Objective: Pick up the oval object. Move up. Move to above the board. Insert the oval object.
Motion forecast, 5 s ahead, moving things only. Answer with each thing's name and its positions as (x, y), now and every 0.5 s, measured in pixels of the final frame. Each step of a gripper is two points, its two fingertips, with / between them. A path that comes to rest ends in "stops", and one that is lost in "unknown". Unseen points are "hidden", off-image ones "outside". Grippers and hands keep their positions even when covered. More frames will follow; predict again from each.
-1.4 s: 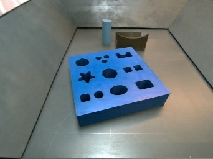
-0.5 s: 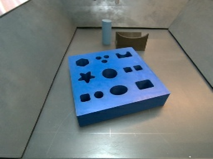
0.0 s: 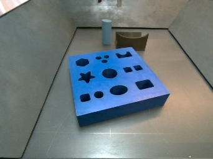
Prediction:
light blue oval peg: (107, 32) (107, 32) (107, 32) (107, 32) (108, 32) (109, 32) (109, 23) (113, 12) (119, 3) hidden hidden
gripper: (119, 7)/(102, 4) (122, 21)/(105, 17) (120, 29)/(104, 25) (112, 34)/(105, 32) (114, 34)/(107, 32) (113, 33)/(106, 32) (114, 25)/(107, 24) (118, 14)/(110, 13) outside outside outside

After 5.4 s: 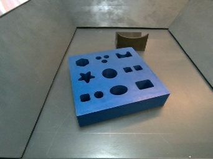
light blue oval peg: hidden hidden (105, 0) (112, 14) (121, 33) (128, 49) (127, 51) (125, 57) (122, 66) (120, 72) (121, 74)
gripper: outside outside outside (124, 9)/(104, 10) (135, 31)/(116, 32) (141, 50)/(123, 51) (140, 50)/(121, 53) (136, 55)/(118, 57) (132, 67)/(115, 69) (129, 73)/(113, 75) (128, 73)/(113, 75)

